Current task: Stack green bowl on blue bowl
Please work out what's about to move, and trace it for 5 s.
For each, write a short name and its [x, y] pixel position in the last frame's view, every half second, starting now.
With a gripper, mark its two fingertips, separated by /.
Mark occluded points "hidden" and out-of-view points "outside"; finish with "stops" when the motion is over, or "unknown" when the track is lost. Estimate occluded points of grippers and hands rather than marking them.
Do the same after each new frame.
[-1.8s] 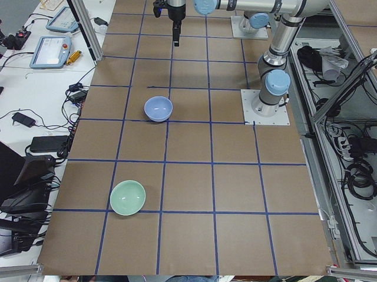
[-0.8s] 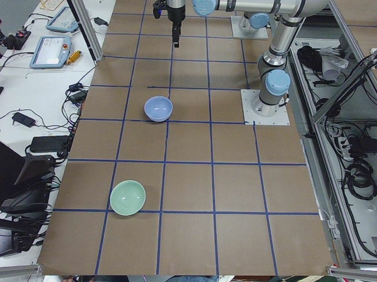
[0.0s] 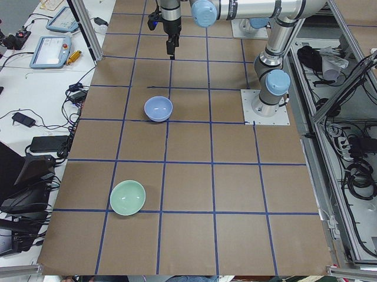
black two-finger gripper: [172, 59]/[175, 47] [161, 111]/[173, 98] [150, 152]/[170, 139] [143, 171]/[166, 160] [135, 189]/[162, 182] [131, 199]/[160, 194] [131, 200]/[160, 196] [131, 202]/[159, 197] [133, 202]/[157, 199] [139, 201]/[151, 199] [143, 200]/[146, 199]

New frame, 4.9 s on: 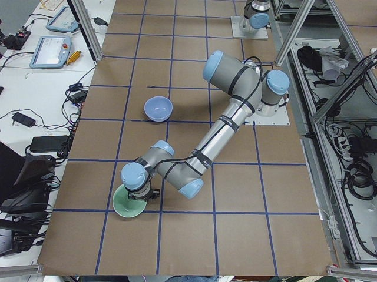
green bowl: [130, 200] [129, 198] [130, 184] [135, 147] [142, 119] [149, 108] [157, 98] [157, 101] [158, 104] stops
black two-finger gripper: [143, 200]/[146, 200] [142, 197]/[145, 197] [144, 184]/[147, 183] [149, 147]/[152, 146] [156, 118]/[159, 118] [163, 108]/[166, 107] [170, 98]/[173, 98] [170, 101]/[173, 100] [164, 92]/[176, 91] [161, 82]/[178, 79] [165, 68]/[178, 62]

